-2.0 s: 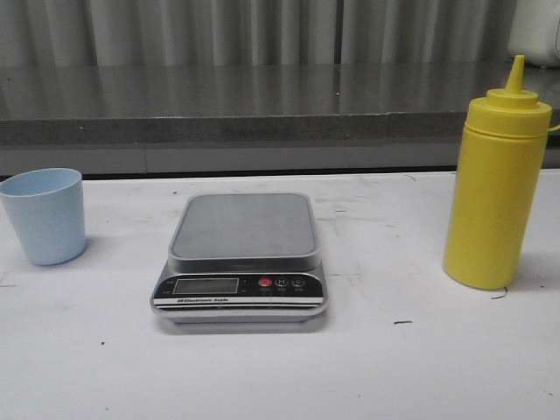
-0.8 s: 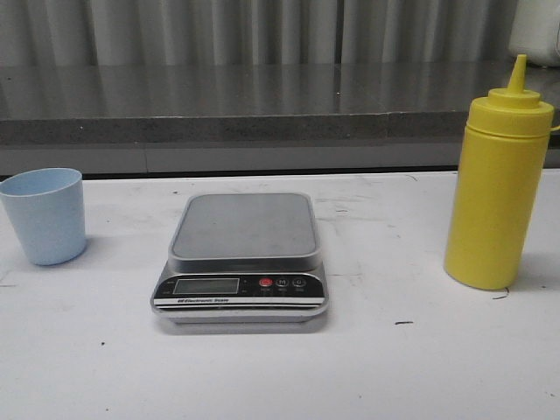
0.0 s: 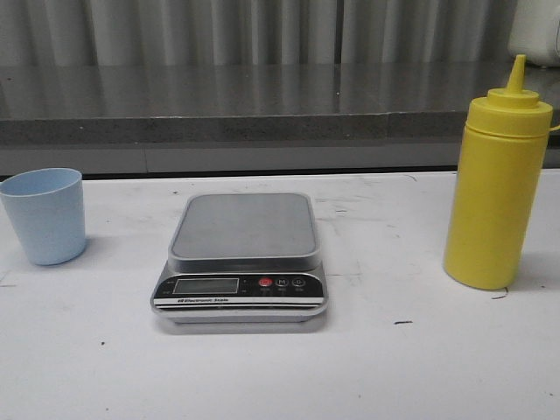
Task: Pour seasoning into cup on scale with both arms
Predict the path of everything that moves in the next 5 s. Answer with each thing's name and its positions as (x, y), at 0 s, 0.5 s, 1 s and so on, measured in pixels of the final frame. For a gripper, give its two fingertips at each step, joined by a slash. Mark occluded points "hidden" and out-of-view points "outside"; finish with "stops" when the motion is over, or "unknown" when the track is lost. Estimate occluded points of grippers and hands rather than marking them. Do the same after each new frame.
light blue cup: (46, 216) (46, 216) (46, 216) (46, 216) (46, 216) (45, 216) (41, 213) (33, 212) (68, 145) (192, 106) (241, 144)
robot's left gripper: outside outside outside outside outside outside/(21, 211) outside/(7, 220) outside/(1, 216) (26, 147)/(29, 147) (173, 73)/(175, 73) (218, 145)/(220, 145)

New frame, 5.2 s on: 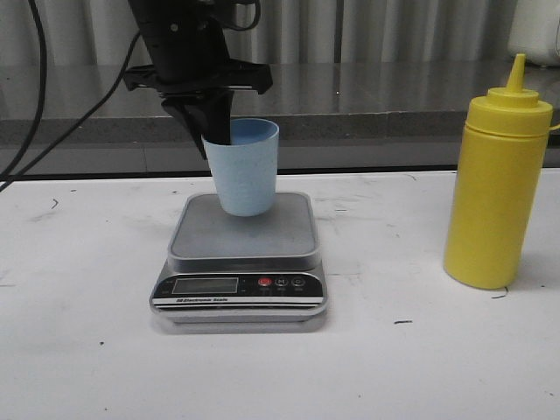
robot's left gripper: (219, 158)/(221, 158) (219, 162)/(221, 162) (207, 167)/(236, 170) (210, 44)/(248, 43) outside outside outside stops
robot's right gripper: outside outside outside outside outside outside outside outside outside (501, 209)/outside (453, 214)/(517, 202)

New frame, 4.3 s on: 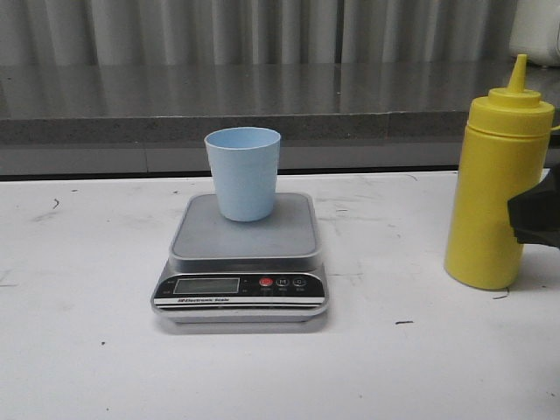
yellow squeeze bottle: (496, 186) (495, 185) (494, 184) (499, 171) (482, 146) (429, 110) (375, 73) (362, 57) (353, 46) (355, 35) (415, 27)
robot's right gripper: (531, 211)/outside (471, 214)/(538, 201) (442, 203)/(504, 199) (444, 203)/(493, 201) (455, 178)/(503, 159) (410, 126)/(434, 88) (370, 103)/(371, 61) (370, 77)/(355, 34) (363, 48)/(340, 7) (359, 52)/(344, 7) (370, 35)/outside

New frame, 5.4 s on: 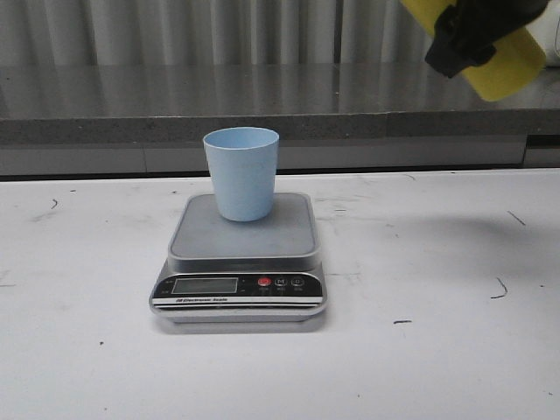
yellow squeeze bottle: (466, 19) (482, 92) (462, 135) (453, 152) (454, 157) (456, 162) stops
robot's right gripper: (442, 51)/(473, 15) (438, 124)/(482, 108) (415, 159)/(456, 151) (407, 175)/(448, 168) (403, 177)/(451, 171) (415, 204)/(467, 198) (473, 215)/(535, 208) outside outside stops

